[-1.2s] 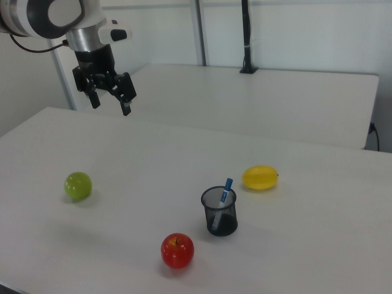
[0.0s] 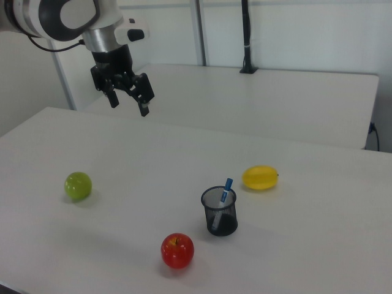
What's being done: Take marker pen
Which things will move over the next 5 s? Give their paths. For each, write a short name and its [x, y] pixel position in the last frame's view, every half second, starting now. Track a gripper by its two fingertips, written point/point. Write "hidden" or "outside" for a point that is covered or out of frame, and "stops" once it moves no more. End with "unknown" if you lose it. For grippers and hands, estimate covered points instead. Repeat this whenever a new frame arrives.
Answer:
blue and white marker pen: [222, 204] [222, 204] [222, 204] [222, 204] [222, 204] [222, 204] [222, 204] [226, 207] [223, 185] [219, 162] [204, 151]
gripper: [146, 114]/[118, 107] [175, 117]/[148, 109] [206, 133]/[180, 124] [223, 154]/[201, 146] [230, 172]/[212, 166] [233, 176]/[218, 172] [241, 185]/[226, 182] [237, 184]/[232, 183] [239, 171]/[234, 170] [242, 139]/[237, 138] [211, 119]/[206, 117]

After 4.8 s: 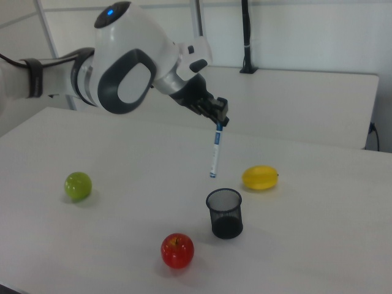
blue and white marker pen: [217, 148] [182, 154] [147, 160] [131, 167] [129, 173] [127, 177] [125, 181] stops
gripper: [228, 123]/[223, 122] [181, 117]/[176, 116] [152, 133]/[147, 131] [144, 149]/[140, 147] [141, 155]/[137, 154] [141, 158]/[131, 154] [147, 148]/[126, 141] [140, 132]/[117, 125] [122, 127]/[98, 119] [115, 128]/[92, 118] [133, 123]/[107, 115]

